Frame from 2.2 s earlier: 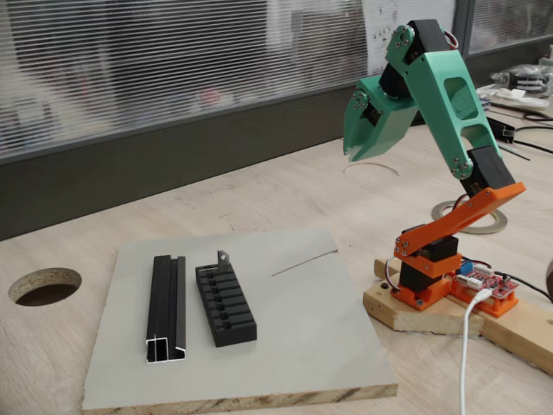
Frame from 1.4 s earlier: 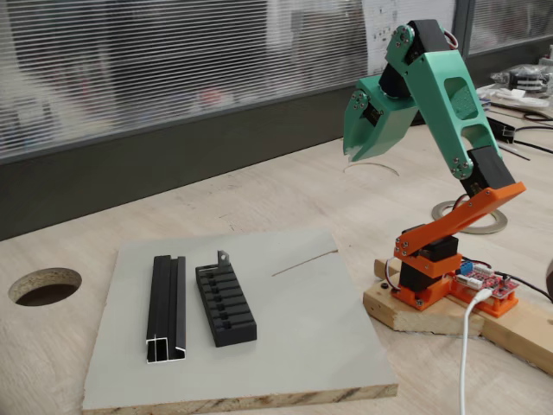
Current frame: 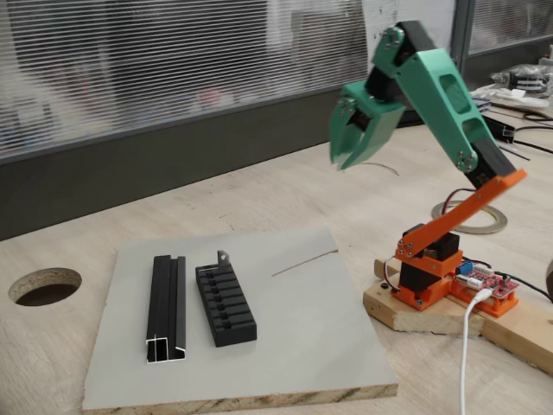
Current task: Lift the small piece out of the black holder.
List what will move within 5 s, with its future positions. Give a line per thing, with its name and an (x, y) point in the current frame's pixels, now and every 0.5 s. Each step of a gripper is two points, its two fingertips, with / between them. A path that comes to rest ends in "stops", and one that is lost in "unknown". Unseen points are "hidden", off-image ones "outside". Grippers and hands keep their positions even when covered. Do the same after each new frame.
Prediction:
gripper: (364, 181)/(363, 179) (276, 214)/(274, 213) (266, 230)/(266, 229) (267, 239)/(266, 237) (267, 242)/(260, 227) (273, 268)/(267, 254) (248, 264)/(246, 247) (252, 280)/(250, 264) (250, 280)/(248, 263) (246, 270)/(244, 253) (246, 270)/(245, 253)

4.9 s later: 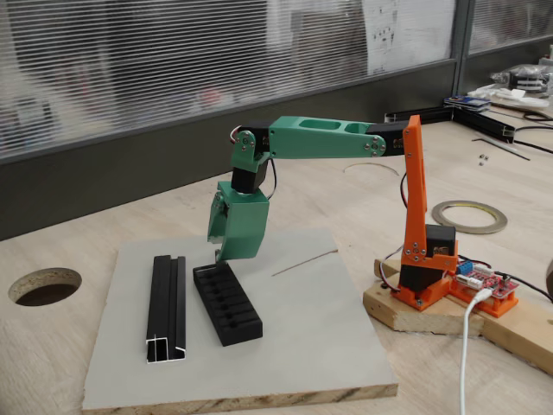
small metal bracket: (213, 263) (213, 263) (213, 263) (213, 264) (214, 265) (214, 265) (217, 265) (214, 262) (212, 258) (204, 241) (207, 205)
black slotted holder: (227, 304) (227, 304) (227, 304) (227, 304) (228, 306) (228, 306) (240, 309) (237, 306) (234, 303) (225, 302) (225, 302)
gripper: (246, 270)/(245, 253) (246, 270)/(244, 254) (247, 270)/(242, 253) (246, 270)/(244, 261) (249, 278)/(247, 270) (249, 278)/(247, 271) (247, 271)/(247, 271) (247, 271)/(247, 271) (247, 269)/(247, 269) (234, 243)/(234, 243) (231, 215)/(231, 215)

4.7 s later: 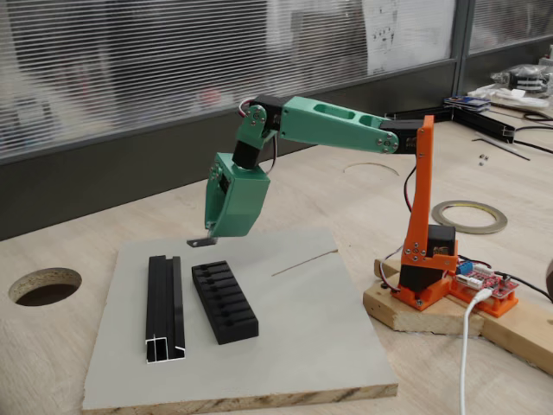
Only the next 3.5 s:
small metal bracket: (204, 239) (208, 181) (217, 142) (222, 131) stops
gripper: (234, 242)/(234, 242) (232, 195)/(232, 195) (243, 150)/(243, 150) stops

